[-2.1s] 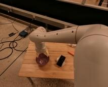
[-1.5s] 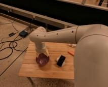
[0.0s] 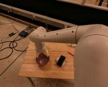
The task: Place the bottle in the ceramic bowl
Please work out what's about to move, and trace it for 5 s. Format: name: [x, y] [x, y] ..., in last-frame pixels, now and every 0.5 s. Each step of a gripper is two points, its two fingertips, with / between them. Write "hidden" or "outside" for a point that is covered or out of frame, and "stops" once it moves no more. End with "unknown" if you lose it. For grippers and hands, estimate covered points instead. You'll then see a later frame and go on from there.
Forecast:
robot's right gripper: [38, 58]/[48, 57] [38, 58]/[48, 57] [39, 58]/[49, 57] [49, 55]/[58, 53] [57, 51]/[65, 48] [61, 52]/[67, 47] [65, 50]/[71, 45] [70, 50]/[74, 44] [71, 50]/[74, 44] [72, 50]/[74, 44] [73, 50]/[75, 44]

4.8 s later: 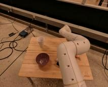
small white bottle: hidden hidden hidden hidden hidden hidden [74, 43] [68, 40] [61, 40] [55, 42] [51, 43]
robot's right gripper: [73, 50]/[74, 44] [74, 50]/[75, 44] [75, 50]/[76, 44] [76, 50]/[77, 44] [76, 48]/[77, 47] [77, 48]/[78, 47] [76, 46]/[76, 46] [69, 43]/[69, 42] [63, 43]/[63, 42] [56, 45]/[57, 44] [52, 46]/[52, 45]

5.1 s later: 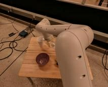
small white bottle: [50, 44] [47, 47] [44, 50] [43, 52] [41, 53] [41, 55] [41, 57] [42, 57] [42, 58] [43, 58] [43, 59]
robot's right gripper: [51, 46]/[51, 45] [46, 48]/[47, 47] [44, 50]/[44, 49] [41, 52]/[42, 51] [40, 53]/[40, 53] [39, 54]/[40, 54] [40, 56]/[40, 56] [39, 58]/[41, 56] [37, 60]/[43, 53] [37, 60]/[45, 52] [37, 60]/[45, 52]

